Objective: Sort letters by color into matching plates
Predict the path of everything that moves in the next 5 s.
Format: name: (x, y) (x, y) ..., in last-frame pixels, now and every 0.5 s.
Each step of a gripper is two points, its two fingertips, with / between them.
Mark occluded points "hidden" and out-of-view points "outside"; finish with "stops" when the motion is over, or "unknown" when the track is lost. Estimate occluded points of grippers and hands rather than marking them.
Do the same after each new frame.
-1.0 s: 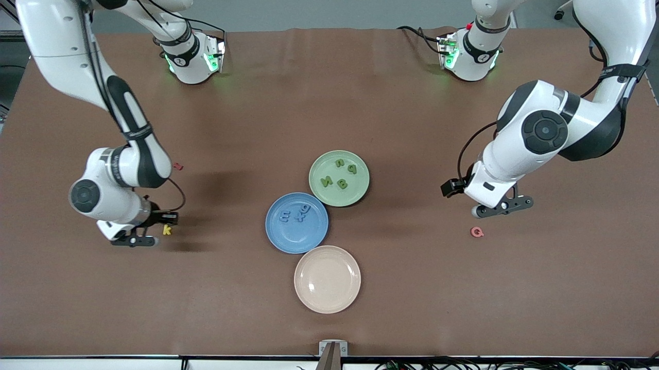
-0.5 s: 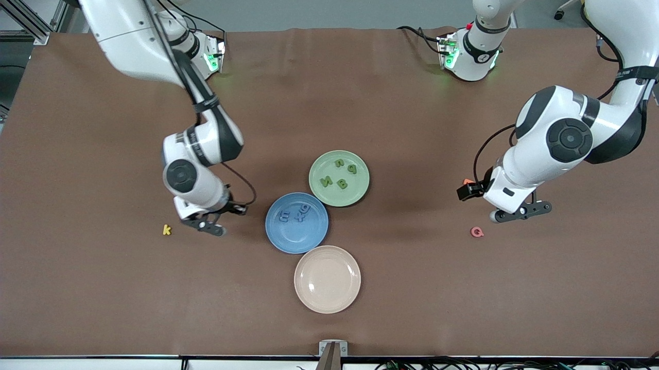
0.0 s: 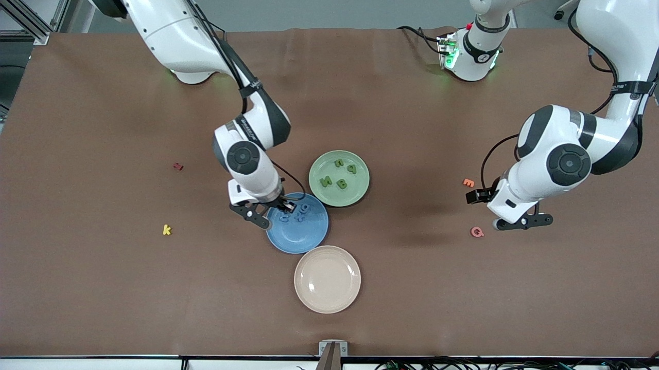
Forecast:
robot's left gripper: (474, 201)/(505, 197) (499, 196)/(532, 194) (527, 176)/(562, 174) (555, 148)/(593, 145) (577, 140)/(618, 137) (593, 146)/(639, 144) (584, 157)/(631, 157) (580, 158)/(627, 157) stops
robot's right gripper: (276, 205)/(285, 210) (301, 213)/(310, 219) (308, 215)/(319, 223) (296, 212)/(319, 227) (242, 210)/(271, 217) (156, 190)/(189, 192) (109, 173)/(145, 175) (68, 163)/(106, 165) (56, 161)/(95, 164) (43, 157)/(84, 159) (43, 129)/(82, 132)

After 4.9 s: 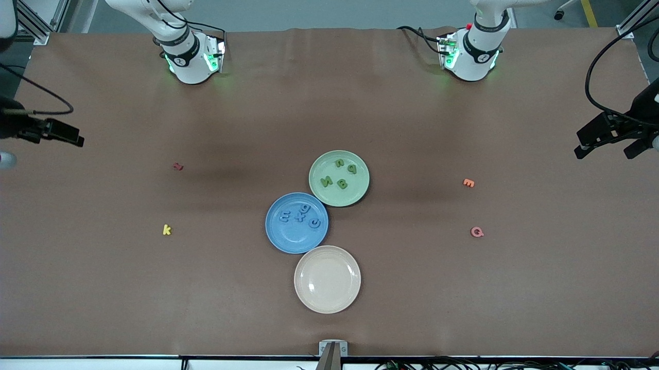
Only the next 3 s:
robot's right gripper: (42, 140)/(82, 143) (44, 110)/(84, 112) (38, 110)/(78, 112) stops

